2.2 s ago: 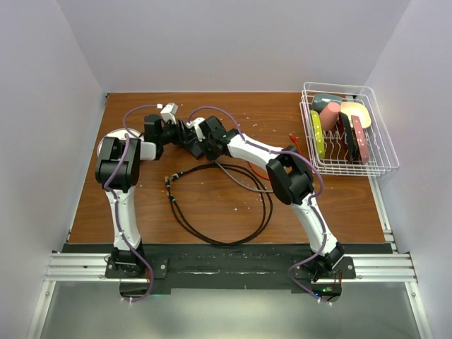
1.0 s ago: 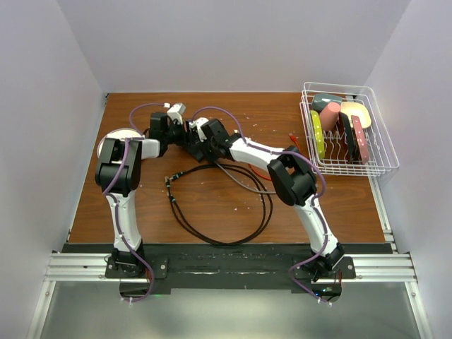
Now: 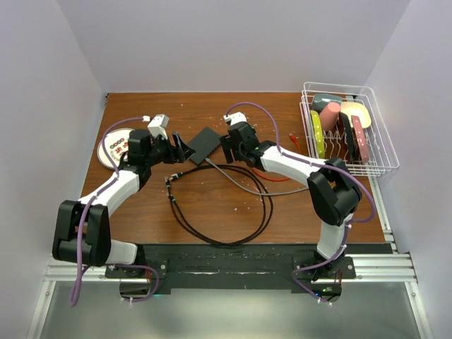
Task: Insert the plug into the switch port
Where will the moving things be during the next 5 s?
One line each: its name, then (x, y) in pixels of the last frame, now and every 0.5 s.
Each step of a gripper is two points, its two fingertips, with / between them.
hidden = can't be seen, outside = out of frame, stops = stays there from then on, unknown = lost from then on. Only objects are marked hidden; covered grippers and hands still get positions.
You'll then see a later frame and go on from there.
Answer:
red network cable: (274, 167) (274, 167) (261, 168) (247, 169) (239, 169) (232, 165) (231, 167) stops
robot's left gripper: (180, 150)/(194, 150) (182, 148)/(195, 149) (181, 147)/(194, 149) (189, 145)/(199, 150) (196, 146)/(202, 154) (202, 152)/(205, 158) (207, 157)/(207, 158) (207, 157)/(208, 158) (208, 160)/(208, 161) stops
robot's right gripper: (231, 153)/(249, 147) (242, 157)/(252, 154) (247, 158)/(247, 158) (228, 159)/(228, 159) (217, 165)/(217, 165) (215, 166)/(215, 166) (213, 169)/(213, 169) (208, 173)/(213, 164) (207, 170)/(211, 164) (207, 168)/(210, 163) (209, 166)/(209, 165)

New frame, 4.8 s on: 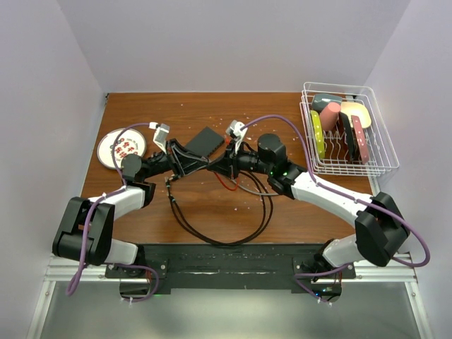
red network cable: (226, 168) (229, 167) (244, 168) (250, 162) (254, 156) (253, 154) (253, 153) (253, 153) (250, 153) stops
robot's left gripper: (208, 160)/(208, 161) (204, 149)/(208, 158) (184, 141)/(199, 145) (169, 140)/(189, 140) (177, 135)/(194, 136) (175, 134)/(189, 133) (186, 136)/(198, 136) (188, 139)/(198, 138) (191, 140)/(201, 140) stops
robot's right gripper: (209, 166)/(209, 166) (212, 164)/(212, 164) (221, 158)/(221, 158) (225, 158)/(225, 158) (220, 151)/(220, 151) (221, 156)/(221, 155) (222, 157)/(223, 157) (221, 158)/(221, 158) stops

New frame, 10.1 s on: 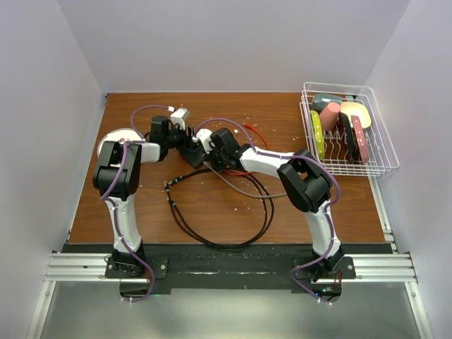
robot's left gripper: (195, 143)/(204, 146) (195, 144)/(204, 146) (193, 145)/(202, 147) (194, 149)/(204, 151) (194, 147)/(204, 149) (195, 146)/(203, 147) (196, 145)/(202, 146) (194, 143)/(200, 145) (190, 141)/(197, 142) (184, 140)/(199, 140) (162, 131)/(183, 130)
robot's right gripper: (213, 163)/(213, 163) (213, 163)/(213, 163) (214, 164)/(214, 164) (216, 167)/(216, 167) (213, 169)/(213, 168) (213, 166)/(213, 166) (213, 165)/(213, 165) (210, 163)/(210, 163) (208, 160)/(208, 160) (202, 161)/(208, 155) (199, 157)/(217, 142)

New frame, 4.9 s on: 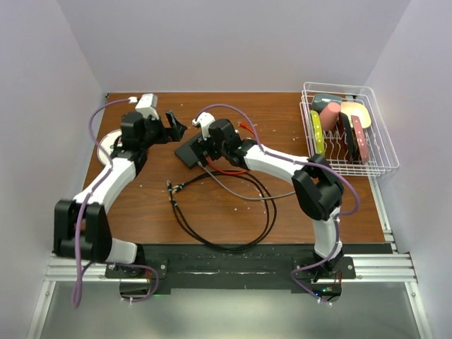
black network cable: (222, 210) (222, 210) (222, 210) (221, 210) (218, 207) (224, 178) (227, 136) (236, 131) (221, 172) (220, 175) (222, 179)
black network cable: (224, 210) (224, 210) (224, 210) (223, 210) (221, 209) (231, 188) (241, 191) stops
robot's left gripper: (165, 128)/(185, 127) (153, 144)/(174, 141) (142, 146)/(165, 140) (138, 147)/(161, 140) (135, 147)/(158, 140) (133, 147)/(156, 139) (149, 143)/(170, 139) (165, 136)/(183, 140) (172, 135)/(185, 144) (179, 137)/(188, 143) (185, 142)/(185, 143)
robot's right gripper: (199, 157)/(215, 143) (186, 190)/(202, 172) (178, 222)/(193, 204) (173, 224)/(181, 215) (176, 226)/(176, 226) (197, 157)/(197, 157) (215, 61)/(215, 61) (221, 42)/(221, 42) (205, 154)/(205, 154) (198, 156)/(198, 156) (193, 167)/(194, 166)

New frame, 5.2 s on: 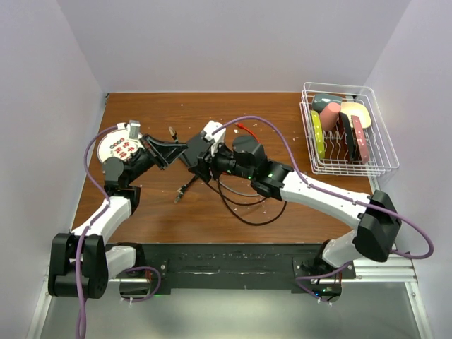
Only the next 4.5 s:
black network cable: (223, 181) (226, 183) (227, 185) (227, 185) (227, 185) (227, 185) (232, 185) (243, 184) (257, 184) (266, 185)
robot's left gripper: (186, 144)/(186, 144) (189, 152)/(189, 152) (194, 160)/(194, 160) (194, 160)/(194, 160) (194, 161)/(194, 161) (194, 161)/(194, 161) (188, 146)/(196, 166) (179, 140)/(193, 153) (176, 140)/(192, 149) (189, 143)/(204, 147)
robot's right gripper: (189, 168)/(197, 158) (186, 151)/(195, 137) (182, 158)/(187, 144) (182, 158)/(185, 149) (182, 155)/(183, 151) (181, 155)/(181, 155) (189, 151)/(189, 151) (210, 141)/(210, 141) (249, 131)/(249, 131) (267, 130)/(267, 130)

